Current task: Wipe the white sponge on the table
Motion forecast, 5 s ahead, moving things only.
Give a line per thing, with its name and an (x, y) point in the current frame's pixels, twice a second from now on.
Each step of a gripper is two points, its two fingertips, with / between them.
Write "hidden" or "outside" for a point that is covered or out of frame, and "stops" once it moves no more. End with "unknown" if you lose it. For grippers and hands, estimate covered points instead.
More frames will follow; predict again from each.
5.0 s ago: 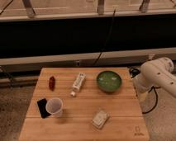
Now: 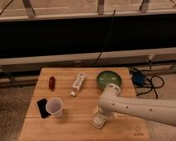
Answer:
robot's right gripper: (114, 118)/(94, 115) (113, 119)/(94, 116) (113, 120)/(93, 117) (112, 121)/(92, 118) (112, 121)/(92, 118) (111, 121)/(91, 119) (111, 121)/(91, 119) (111, 121)/(90, 120) (110, 122)/(90, 120) stops

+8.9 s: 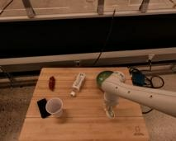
white sponge: (109, 111) (111, 108) (109, 106) (108, 108) (107, 111) (113, 111) (118, 106) (113, 103) (105, 102) (101, 108) (107, 113)
robot's right gripper: (110, 110)/(108, 110) (111, 107)/(109, 107) (109, 104)/(108, 104) (104, 106)/(102, 106) (104, 111)/(102, 111) (114, 110)/(113, 110) (119, 106)/(118, 105) (113, 102)/(112, 102) (104, 102)/(103, 102) (100, 107)/(99, 107) (106, 112)/(105, 113)

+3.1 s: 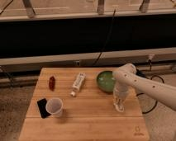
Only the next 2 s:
white sponge: (119, 105) (112, 102) (104, 103) (102, 109) (107, 113)
robot's right gripper: (119, 104)/(118, 104) (111, 102)/(110, 101) (103, 102)/(102, 102) (101, 109)/(100, 109) (110, 113)/(109, 113)

